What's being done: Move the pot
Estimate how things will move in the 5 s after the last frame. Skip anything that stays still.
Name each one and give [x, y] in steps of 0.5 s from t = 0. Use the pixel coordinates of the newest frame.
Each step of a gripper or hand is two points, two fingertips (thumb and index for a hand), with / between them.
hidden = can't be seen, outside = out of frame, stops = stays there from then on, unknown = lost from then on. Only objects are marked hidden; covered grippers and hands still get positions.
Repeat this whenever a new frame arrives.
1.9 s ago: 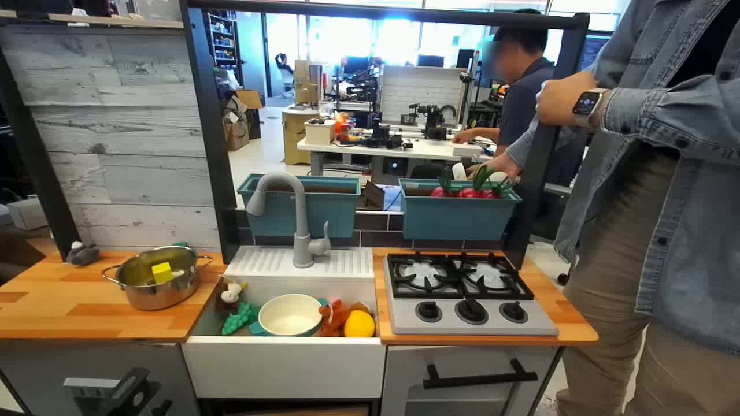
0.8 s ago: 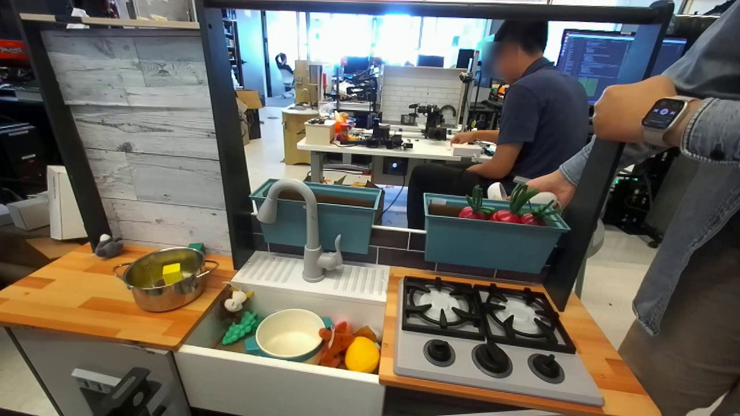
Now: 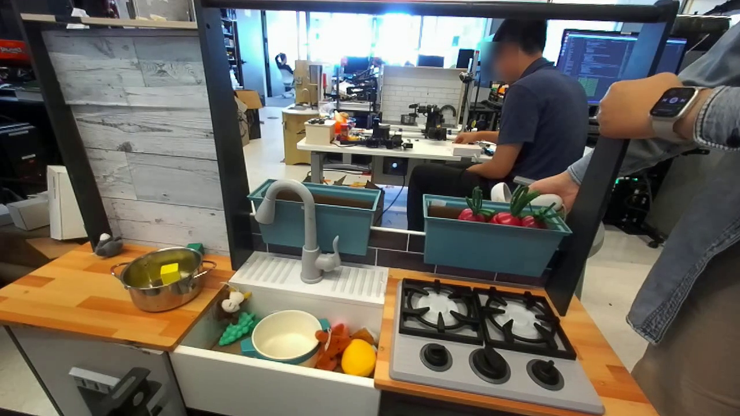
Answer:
hand with smartwatch on the right: [610, 94]/[599, 106] [616, 94]/[606, 109] [615, 97]/[605, 112] [528, 27]/[535, 54] [532, 9]/[568, 31] [530, 23]/[566, 48] [592, 322]/[588, 368] [546, 382]/[547, 415] outside outside outside
hand with controller on the left: [520, 190]/[528, 207] [526, 194]/[536, 211] [532, 205]/[548, 218] [532, 203]/[545, 217] [533, 203]/[546, 217] [532, 204]/[546, 216] [539, 205]/[554, 219] [643, 234]/[655, 250] [668, 257]/[659, 290] outside outside

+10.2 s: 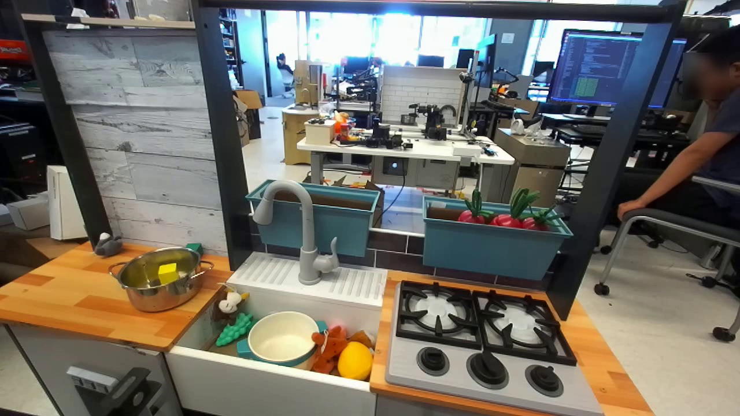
gripper: outside outside outside outside outside [2, 113]/outside [136, 176]/[85, 176] [176, 204]/[131, 206] [198, 237]/[157, 240] [204, 281]/[171, 273] [200, 304]/[172, 296]

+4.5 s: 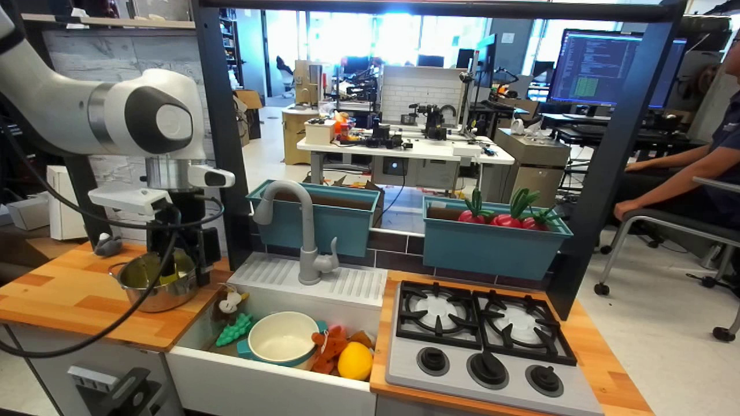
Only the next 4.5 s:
steel pot: [161, 278] [160, 281] [147, 285] [121, 287] [95, 285] [69, 274] [61, 263] [85, 275] stops
yellow block: [168, 274] hidden [132, 285] [118, 284] [93, 281] [69, 272] [68, 263] [106, 275] stops
gripper: [204, 284]/[171, 275] [200, 304]/[173, 297] [180, 302]/[172, 301] [161, 289]/[158, 289] [141, 288]/[138, 289] [109, 278]/[106, 278] [101, 259]/[99, 259] [117, 254]/[94, 255] [133, 249]/[97, 250] [132, 249]/[97, 250]

